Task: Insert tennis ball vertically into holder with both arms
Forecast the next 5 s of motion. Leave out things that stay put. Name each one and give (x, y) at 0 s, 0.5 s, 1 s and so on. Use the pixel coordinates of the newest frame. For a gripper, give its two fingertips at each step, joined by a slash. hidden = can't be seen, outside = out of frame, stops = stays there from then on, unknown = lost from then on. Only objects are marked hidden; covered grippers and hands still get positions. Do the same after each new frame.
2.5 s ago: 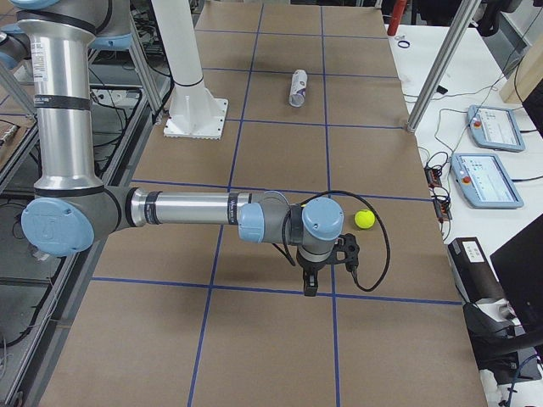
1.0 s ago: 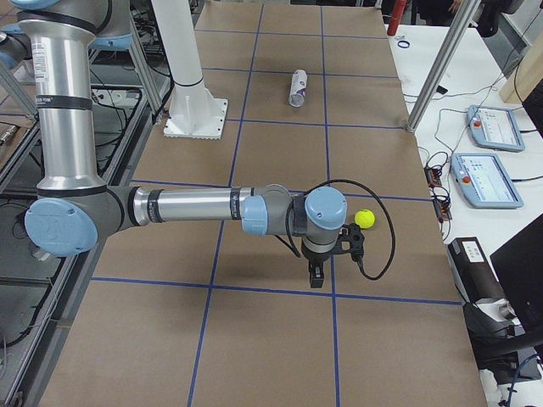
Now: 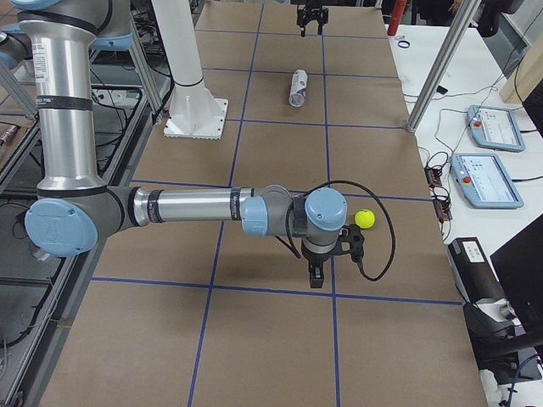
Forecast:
robot's left gripper: (318, 36)/(302, 38) (310, 54)/(292, 56) (307, 71)/(289, 74) (310, 80)/(292, 81) (307, 87)/(289, 88) (309, 90)/(291, 91) (310, 92)/(292, 92) (309, 94)/(291, 94) stops

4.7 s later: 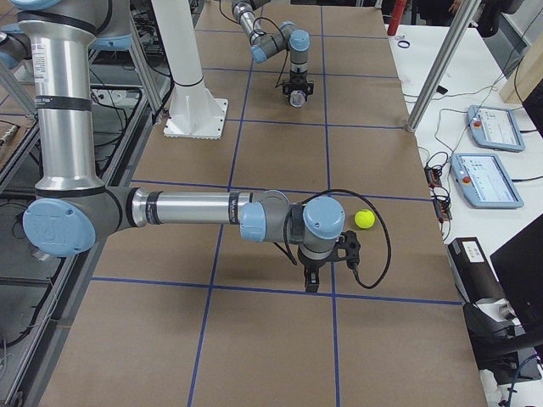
tennis ball can: (298, 88) (303, 86) (309, 85) (314, 84) (317, 85) (319, 87) (319, 90) (315, 93) (312, 95) stops
robot's left gripper: (306, 100)/(290, 100) (310, 92)/(295, 94) (320, 81)/(305, 87) (333, 59)/(320, 65) (335, 56)/(323, 61) (333, 62)/(321, 66) (328, 67)/(317, 71) (325, 71)/(313, 75) stops
robot's right gripper: (308, 254)/(309, 285) (310, 252)/(311, 283) (313, 249)/(316, 279) (319, 244)/(323, 274) stops

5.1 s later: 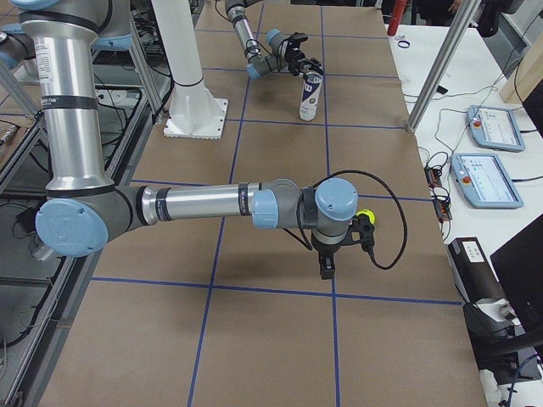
yellow tennis ball: hidden hidden hidden hidden hidden hidden (302, 213) (302, 213) (302, 213) (302, 213) (310, 202)
robot's left gripper: (323, 72)/(309, 77) (323, 71)/(308, 76) (323, 67)/(307, 72) (321, 56)/(305, 61) (317, 56)/(302, 61) (316, 64)/(302, 70) (315, 68)/(302, 75) stops
robot's right gripper: (321, 242)/(324, 272) (321, 242)/(324, 272) (321, 241)/(325, 271) (321, 240)/(325, 270) (324, 235)/(329, 265) (324, 225)/(329, 251) (309, 204)/(312, 227) (303, 193)/(305, 214) (302, 197)/(306, 217) (303, 203)/(307, 223) (306, 203)/(309, 218)

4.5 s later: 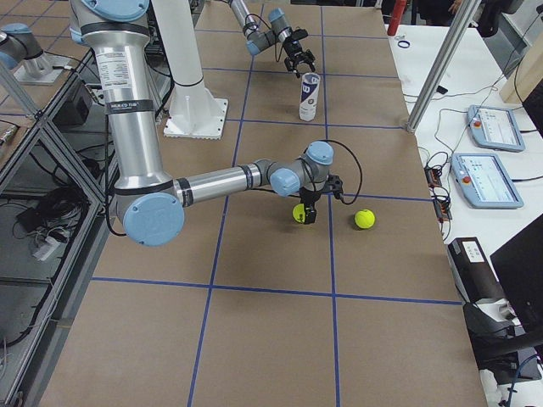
yellow tennis ball: (302, 213) (311, 201) (320, 190) (329, 178) (331, 172) (333, 165) (335, 161) (335, 160) (336, 159) (337, 156) (337, 150)
robot's left gripper: (314, 70)/(300, 77) (314, 70)/(300, 77) (314, 71)/(301, 77) (310, 81)/(295, 87) (305, 92)/(290, 97) (310, 93)/(296, 99) (311, 94)/(297, 100) (312, 96)/(298, 102) (314, 96)/(300, 103) stops
robot's right gripper: (303, 204)/(307, 223) (306, 203)/(309, 217) (321, 185)/(325, 198) (335, 168)/(339, 182) (339, 157)/(342, 171) (338, 155)/(342, 169) (339, 153)/(342, 167) (340, 152)/(343, 167) (340, 152)/(343, 166) (340, 150)/(343, 165) (341, 147)/(344, 161)

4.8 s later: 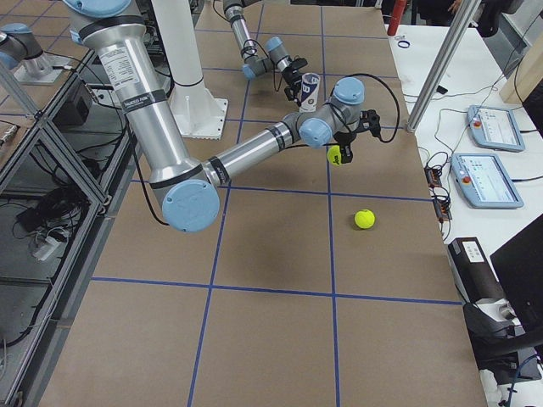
yellow tennis ball: (337, 154) (336, 141) (335, 127) (334, 114) (329, 97) (324, 79) (318, 61) (315, 63) (312, 66) (312, 72) (312, 73)
robot's right gripper: (341, 148)/(344, 162) (340, 145)/(344, 159) (339, 136)/(343, 151) (339, 107)/(341, 121) (338, 86)/(339, 101) (337, 65)/(336, 79) (326, 54)/(325, 67) (319, 57)/(319, 70) (320, 63)/(319, 76) (319, 66)/(319, 79) (318, 67)/(317, 79)

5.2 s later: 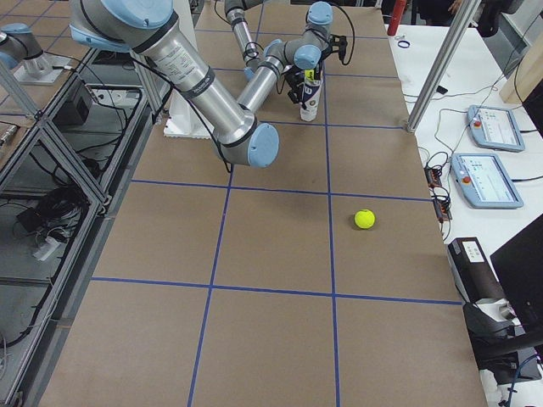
yellow tennis ball: (311, 73) (309, 102) (308, 113) stops
robot's right gripper: (318, 67)/(317, 79) (318, 63)/(317, 80) (318, 62)/(317, 81) (318, 62)/(317, 80) (318, 62)/(317, 81) (325, 64)/(324, 83) (342, 82)/(341, 101) (370, 126)/(372, 144) (383, 161)/(388, 179) (381, 183)/(388, 201) (374, 201)/(381, 219)

